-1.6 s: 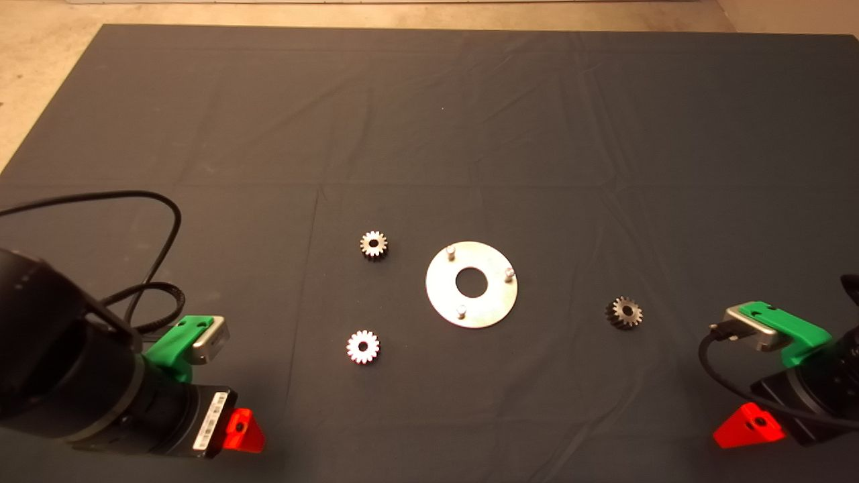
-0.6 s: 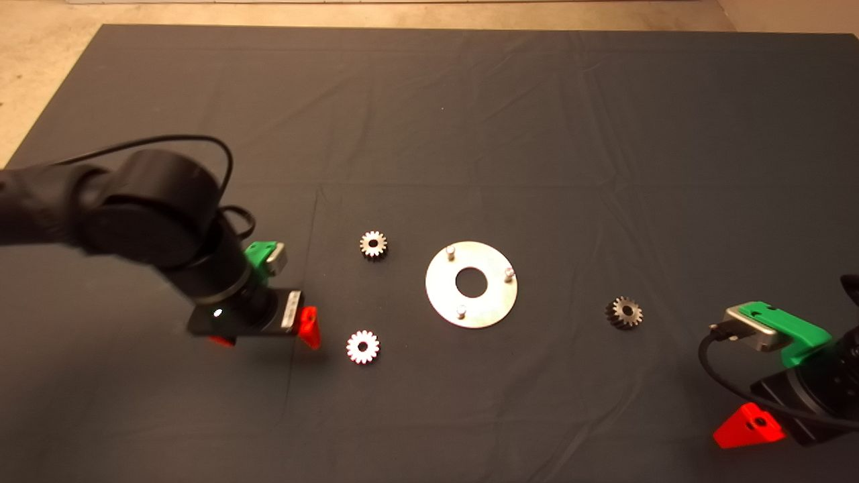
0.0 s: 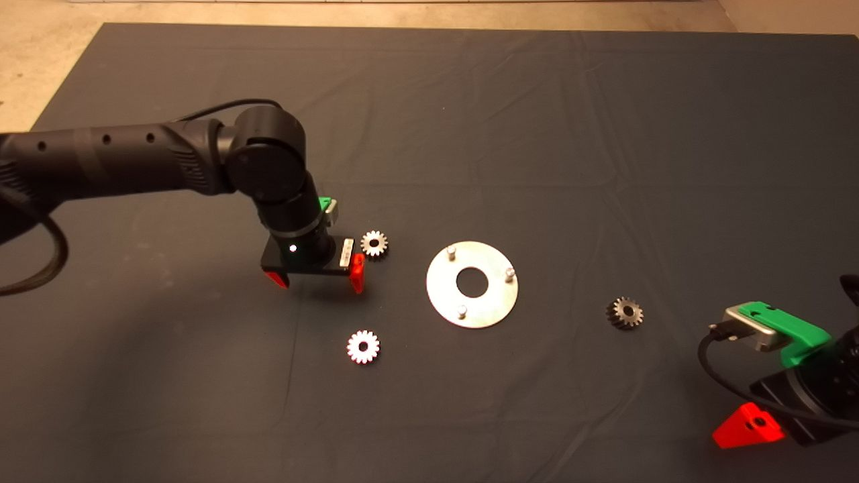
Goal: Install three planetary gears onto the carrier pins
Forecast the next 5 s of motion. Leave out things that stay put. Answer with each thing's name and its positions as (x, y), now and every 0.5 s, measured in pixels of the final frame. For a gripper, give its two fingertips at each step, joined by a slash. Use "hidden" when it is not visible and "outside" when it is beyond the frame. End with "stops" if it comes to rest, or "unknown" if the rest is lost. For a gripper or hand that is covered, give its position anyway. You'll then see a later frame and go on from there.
robot's left gripper: (293, 287)/(355, 287) (302, 271)/(362, 270) (323, 259)/(380, 260) (341, 254)/(397, 254) (350, 243)/(405, 245) (343, 242)/(393, 245) (347, 240)/(394, 243) (350, 241)/(391, 245) stops

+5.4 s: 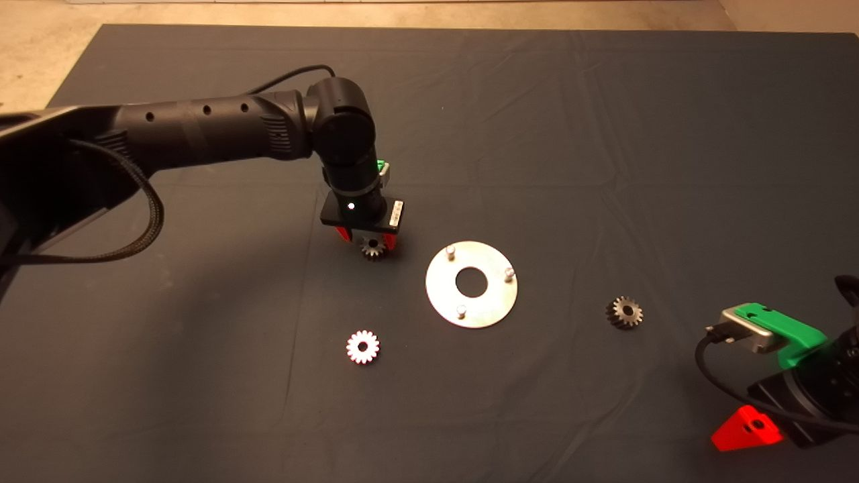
small steel gear: (374, 246) (374, 246) (374, 246) (374, 246) (372, 246) (372, 246) (372, 246) (385, 225) (405, 214) (415, 218) (422, 227)
robot's left gripper: (356, 242)/(389, 245) (357, 242)/(387, 245) (358, 250)/(388, 253) (358, 250)/(388, 253) (360, 250)/(386, 252) (363, 250)/(385, 252) (364, 250)/(383, 252) (374, 223)/(395, 226) (385, 212)/(407, 215) (404, 221)/(427, 224) (417, 232)/(440, 235)

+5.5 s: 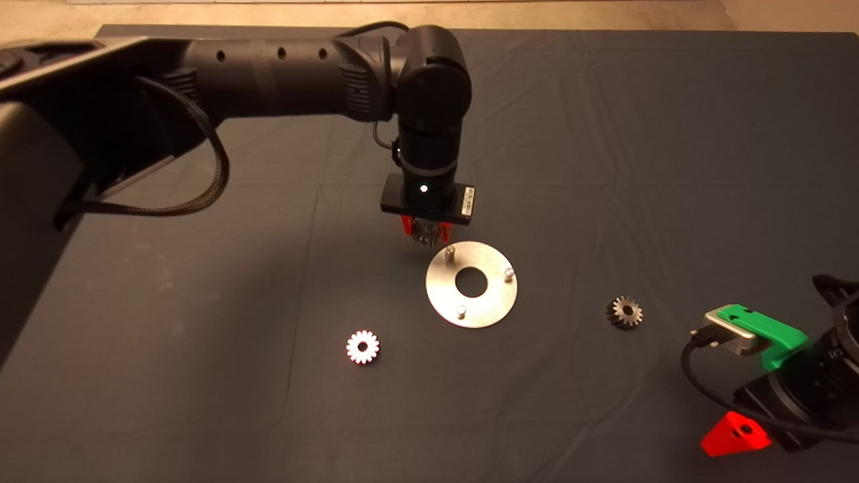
small steel gear: (428, 235) (429, 244) (435, 247) (440, 247) (447, 259) (461, 289) (461, 298) (456, 301) (458, 307) stops
robot's left gripper: (418, 236)/(441, 239) (420, 247)/(442, 249) (427, 248)/(449, 249) (432, 248)/(454, 249) (438, 256)/(461, 258) (451, 283)/(475, 286) (448, 301)/(472, 305) (447, 299)/(470, 302) (449, 304)/(473, 308) stops

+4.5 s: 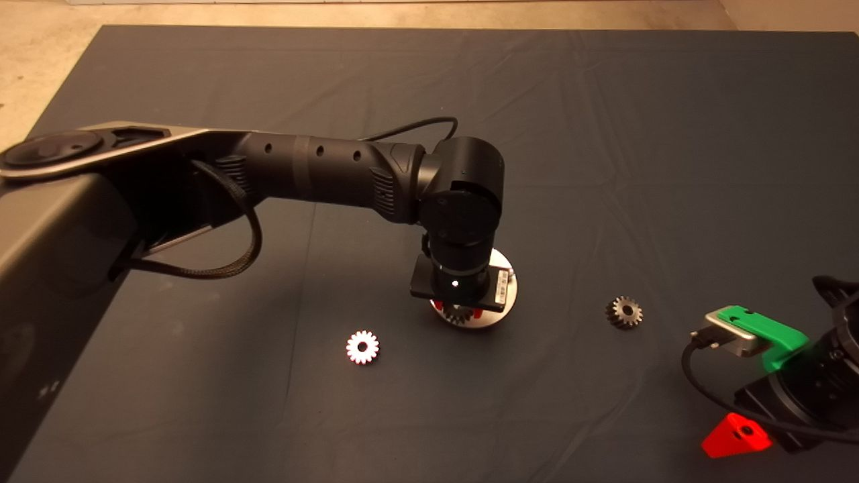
robot's left gripper: (449, 311)/(473, 314) (450, 310)/(474, 313) (450, 316)/(474, 318) (448, 312)/(472, 313) (448, 309)/(472, 310) (448, 307)/(471, 308) (449, 308)/(472, 309) (451, 304)/(474, 305) (453, 294)/(477, 295) (454, 311)/(478, 313) (454, 321)/(478, 323)

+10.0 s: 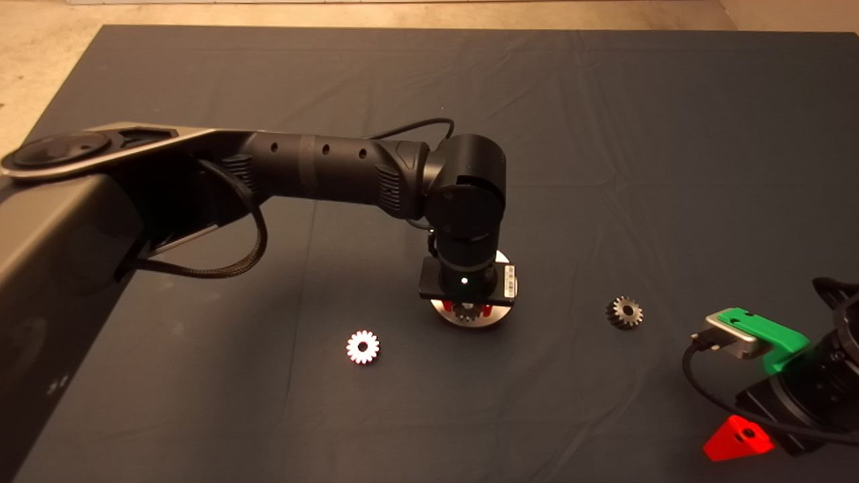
robot's left gripper: (458, 313)/(482, 314) (460, 312)/(484, 313) (459, 311)/(483, 312) (450, 310)/(474, 311) (451, 315)/(474, 316) (450, 313)/(474, 315) (446, 306)/(469, 308) (445, 306)/(469, 308) (444, 308)/(474, 310) (449, 283)/(489, 287) (409, 303)/(459, 308)

